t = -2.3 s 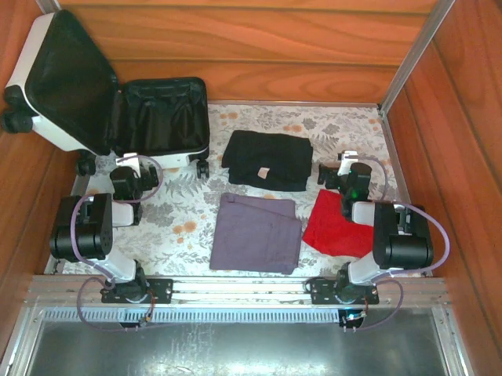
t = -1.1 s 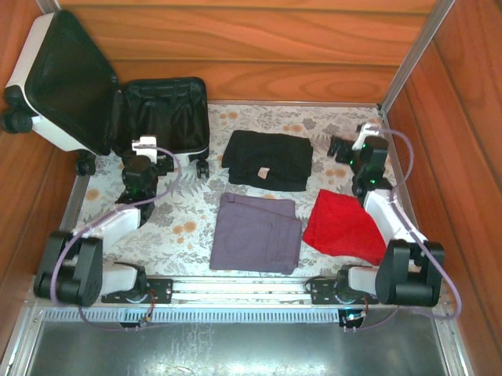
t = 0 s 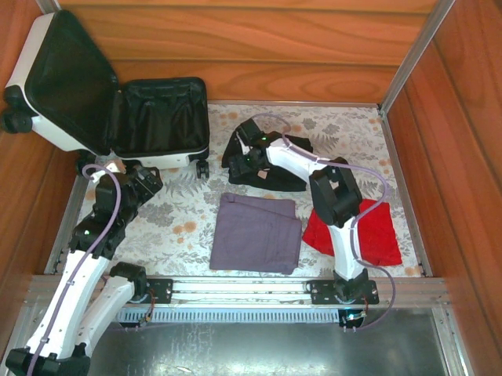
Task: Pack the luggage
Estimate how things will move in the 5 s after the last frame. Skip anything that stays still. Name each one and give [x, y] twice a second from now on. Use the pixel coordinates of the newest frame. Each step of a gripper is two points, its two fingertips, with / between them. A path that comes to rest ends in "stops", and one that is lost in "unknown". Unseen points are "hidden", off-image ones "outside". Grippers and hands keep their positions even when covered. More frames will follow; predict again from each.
black folded garment: [268, 160] [268, 160] [268, 161] [269, 163] [278, 166] [282, 169] [281, 171] stops
robot's left gripper: [135, 185]/[156, 169] [142, 191]/[163, 174] [152, 194]/[172, 177] [179, 197]/[201, 180] [206, 191]/[220, 169] [230, 184]/[241, 160] [236, 183]/[245, 158] [235, 176]/[241, 150] [242, 174]/[248, 148] [245, 180]/[252, 155] [253, 178]/[259, 159]
robot's right gripper: [233, 170]/[257, 165] [222, 174]/[244, 164] [231, 176]/[239, 170] [243, 173]/[244, 173] [259, 168]/[259, 168] [261, 171]/[262, 170] [262, 175]/[263, 175] stops

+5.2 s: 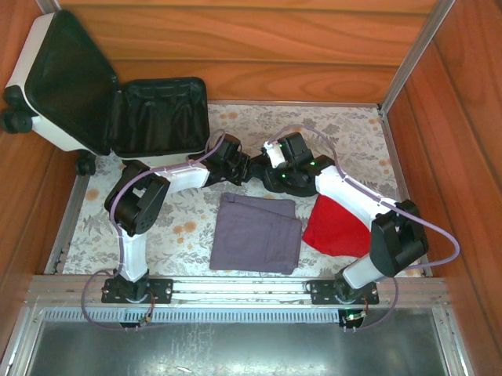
black folded garment: [278, 172] [265, 154] [251, 136] [223, 130] [195, 103] [180, 100] [173, 112] [166, 123] stops
robot's left gripper: [255, 173]/[258, 164] [258, 159]/[258, 158] [257, 114]/[258, 113] [214, 109]/[216, 109] [183, 78]/[185, 77] [156, 88]/[157, 88] [153, 115]/[155, 115] [118, 107]/[144, 102] [113, 102]/[140, 95] [142, 180]/[168, 171] [142, 210]/[163, 195]
robot's right gripper: [263, 176]/[264, 175] [265, 168]/[279, 162] [303, 157]/[322, 156] [304, 163]/[322, 164] [304, 166]/[321, 167] [304, 169]/[321, 169] [302, 170]/[318, 171] [301, 174]/[318, 175] [289, 173]/[305, 174] [253, 202]/[274, 204] [204, 218]/[225, 217]

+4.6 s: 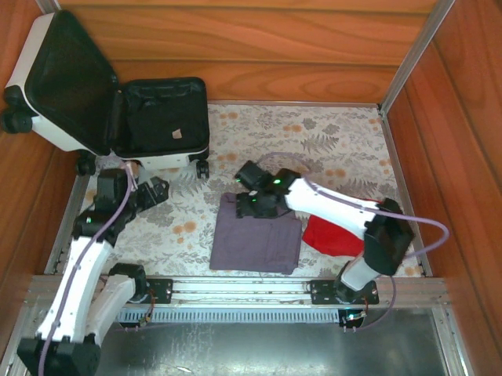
purple folded garment: [256, 233] [256, 233] [256, 233] [256, 233] [259, 232] [263, 228] [262, 227] [261, 227] [259, 226] [257, 225] [255, 222]
robot's left gripper: [143, 194]/[167, 183] [142, 213]/[162, 197] [142, 225]/[159, 206] [144, 232]/[160, 212] [160, 229]/[179, 211] [201, 216]/[224, 215] [213, 214]/[234, 219] [224, 219]/[240, 225] [226, 219]/[240, 224] [233, 220]/[241, 222] [237, 218]/[238, 218]
robot's right gripper: [238, 212]/[260, 213] [207, 219]/[227, 218] [213, 222]/[229, 220] [220, 224]/[231, 222] [234, 212]/[235, 212] [236, 203]/[236, 203] [234, 202]/[234, 202] [232, 203]/[233, 203] [230, 203]/[230, 203] [228, 203]/[228, 203] [227, 198]/[240, 201]

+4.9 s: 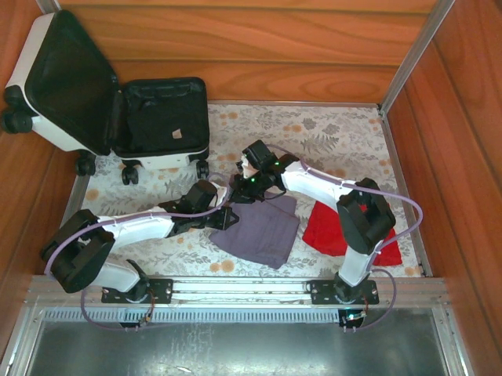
purple folded garment: [256, 224] [252, 214] [240, 178] [222, 135] [200, 110] [182, 105] [176, 112] [166, 124] stops
robot's left gripper: [237, 219]/[238, 219] [234, 211]/[235, 211] [237, 161]/[238, 161] [217, 119]/[218, 119] [195, 100]/[196, 100] [159, 97]/[161, 97] [156, 110]/[157, 109] [127, 118]/[152, 113] [110, 96]/[133, 92] [162, 127]/[187, 127] [191, 175]/[214, 178]
robot's right gripper: [228, 201]/[231, 201] [265, 177]/[286, 181] [301, 183]/[323, 188] [301, 189]/[323, 193] [303, 191]/[325, 196] [302, 194]/[323, 199] [302, 196]/[323, 200] [301, 196]/[322, 201] [298, 194]/[317, 198] [310, 203]/[331, 210] [311, 220]/[329, 224]

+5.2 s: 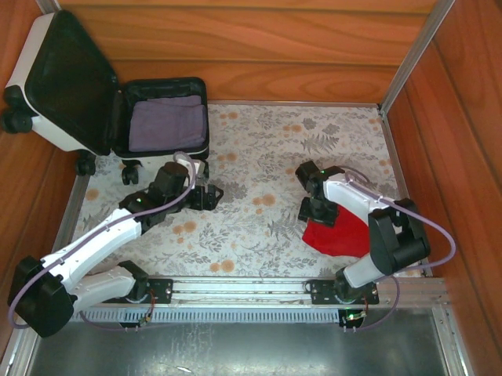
red folded garment: [353, 227] [336, 222] [320, 216] [310, 213] [310, 213] [309, 213] [306, 212] [303, 211] [300, 210] [297, 210] [295, 208]
robot's left gripper: [200, 188]/[222, 192] [206, 193]/[228, 197] [197, 199]/[220, 201] [185, 198]/[210, 199] [190, 205]/[215, 206] [197, 207]/[221, 208] [218, 211]/[241, 215] [250, 207]/[271, 213] [258, 205]/[277, 211] [262, 211]/[279, 219] [262, 208]/[277, 214]
robot's right gripper: [307, 220]/[325, 225] [314, 225]/[315, 225] [267, 215]/[279, 213] [261, 188]/[278, 187] [270, 190]/[286, 190] [272, 197]/[284, 197] [278, 198]/[278, 198] [268, 192]/[268, 192] [265, 193]/[265, 193] [263, 191]/[264, 191] [261, 191]/[261, 191]

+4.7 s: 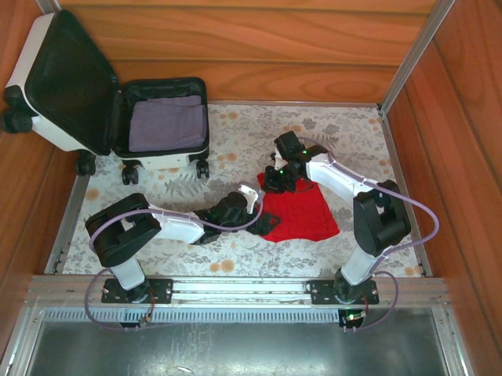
red folded garment: [296, 209] [294, 207] [291, 206] [271, 187] [243, 160] [209, 127] [189, 115] [171, 118] [165, 121] stops
robot's left gripper: [263, 212]/[280, 220] [263, 210]/[274, 214] [268, 210]/[269, 210] [258, 180]/[259, 180] [236, 149]/[238, 149] [194, 113]/[195, 114] [167, 108]/[169, 108] [148, 116]/[149, 116] [133, 121]/[148, 120] [106, 110]/[128, 108] [124, 124]/[126, 124]
robot's right gripper: [263, 191]/[263, 191] [261, 191]/[261, 191] [259, 185]/[272, 189] [309, 169]/[330, 177] [310, 183]/[331, 191] [309, 184]/[329, 191] [307, 185]/[327, 192] [307, 193]/[326, 199] [307, 194]/[326, 201] [305, 194]/[324, 200] [301, 194]/[318, 200]

